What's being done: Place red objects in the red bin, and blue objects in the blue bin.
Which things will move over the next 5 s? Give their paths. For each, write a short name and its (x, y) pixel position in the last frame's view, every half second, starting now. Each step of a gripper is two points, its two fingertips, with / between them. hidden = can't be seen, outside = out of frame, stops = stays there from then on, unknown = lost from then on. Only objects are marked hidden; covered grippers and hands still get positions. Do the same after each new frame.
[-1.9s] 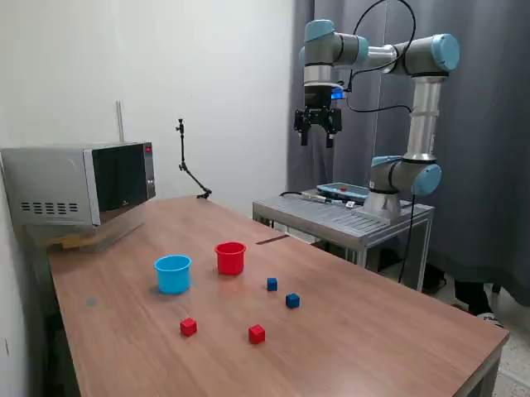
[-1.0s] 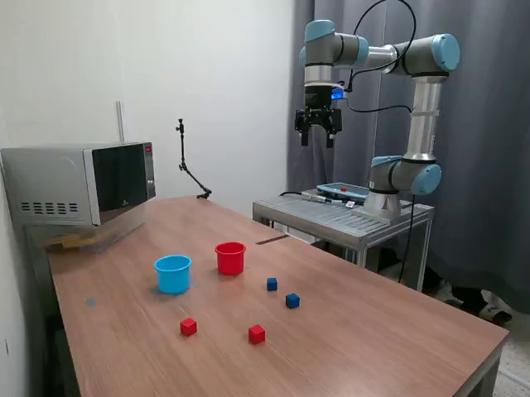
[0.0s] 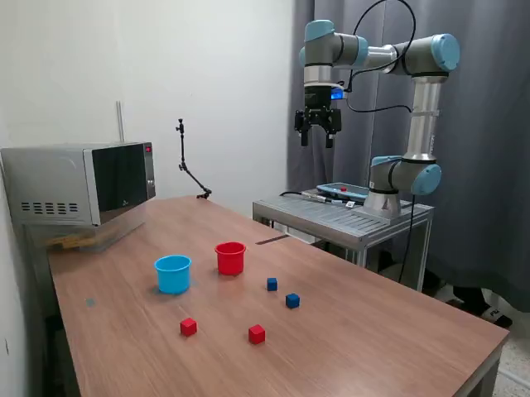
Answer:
gripper: (306, 146)/(329, 147) (306, 146)/(328, 148) (306, 147)/(328, 148) (306, 146)/(328, 148) (305, 146)/(327, 148) (304, 153)/(325, 155) (296, 171)/(312, 175) (297, 206)/(312, 213) (293, 231)/(307, 242) (290, 257)/(301, 271) (283, 263)/(291, 278)

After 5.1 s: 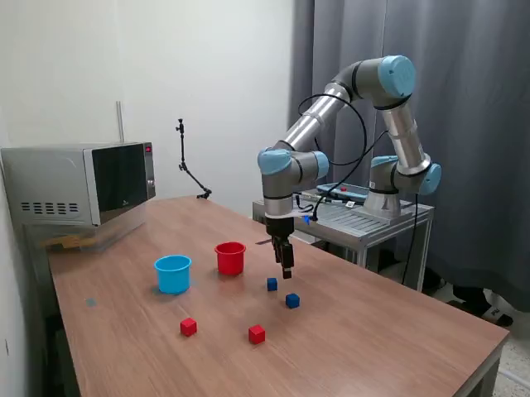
blue cube: (272, 284) (272, 284) (272, 284) (272, 284) (272, 284) (272, 284) (264, 275) (252, 261) (240, 246) (221, 242) (195, 235)
gripper: (279, 263)/(286, 277) (271, 264)/(277, 278) (271, 268)/(277, 282) (270, 273)/(277, 287) (271, 275)/(278, 290) (271, 275)/(279, 290) (277, 287)/(277, 287) (273, 284)/(273, 284) (247, 252)/(247, 252) (228, 245)/(228, 245) (199, 238)/(199, 238)

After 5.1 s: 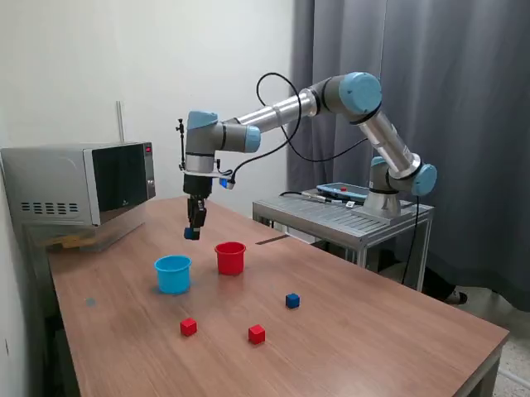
blue cube: (190, 233) (180, 241) (177, 247) (175, 252) (174, 252) hidden hidden hidden hidden hidden hidden
gripper: (195, 238)/(195, 238) (185, 245)/(185, 245) (182, 253)/(182, 253) (180, 256)/(180, 256) (179, 257)/(179, 257) (177, 248)/(184, 259) (186, 247)/(193, 259) (235, 245)/(245, 261) (288, 271)/(307, 289) (306, 273)/(328, 289) (303, 283)/(328, 298)

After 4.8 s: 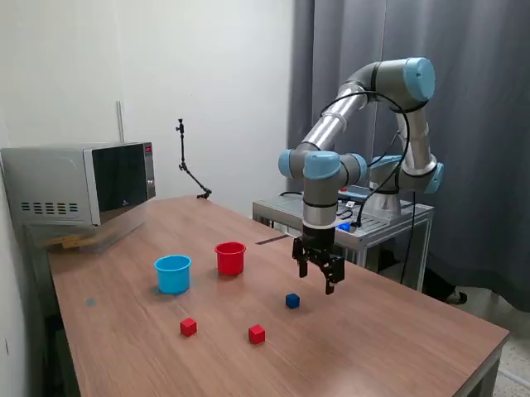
blue cube: (292, 300) (292, 300) (292, 300) (292, 300) (292, 300) (292, 300) (292, 300) (292, 300) (289, 296) (274, 276) (258, 256)
gripper: (305, 277)/(329, 292) (301, 288)/(325, 304) (292, 289)/(313, 305) (286, 290)/(306, 306) (284, 291)/(304, 307) (284, 295)/(305, 311) (281, 293)/(300, 309) (280, 293)/(300, 309) (290, 302)/(290, 302) (289, 299)/(289, 299) (267, 260)/(267, 260)

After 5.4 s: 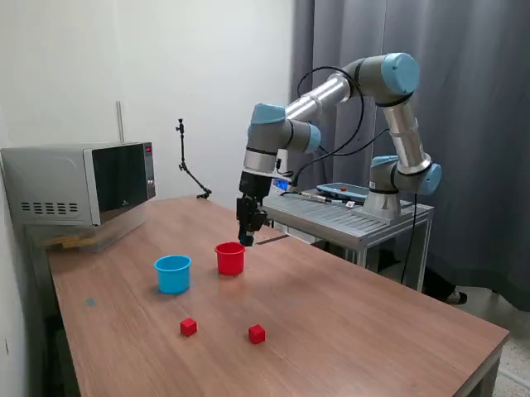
blue cube: (246, 240) (222, 241) (198, 235) (188, 241) (183, 246) (180, 249) (178, 250) (177, 251) hidden hidden hidden
gripper: (244, 241)/(244, 241) (220, 242)/(220, 242) (196, 237)/(196, 237) (186, 243)/(186, 243) (182, 248)/(182, 248) (178, 251)/(178, 251) (176, 253)/(176, 253) (176, 254)/(176, 254) (175, 253)/(175, 253) (173, 247)/(177, 254) (174, 243)/(181, 255)

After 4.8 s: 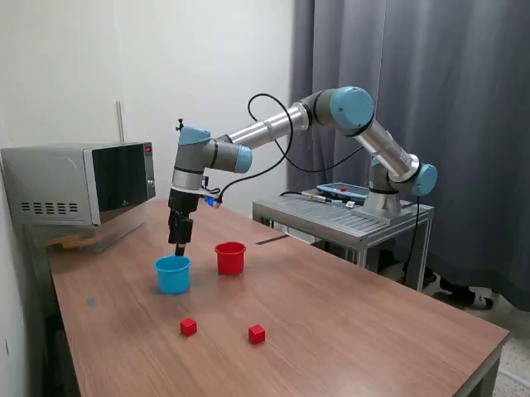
gripper: (172, 244)/(179, 255) (189, 240)/(199, 252) (224, 241)/(242, 254) (210, 252)/(230, 266) (196, 270)/(215, 285) (191, 278)/(212, 293) (204, 292)/(229, 305) (201, 303)/(225, 316) (191, 301)/(213, 315) (186, 308)/(207, 322) (182, 314)/(203, 329)

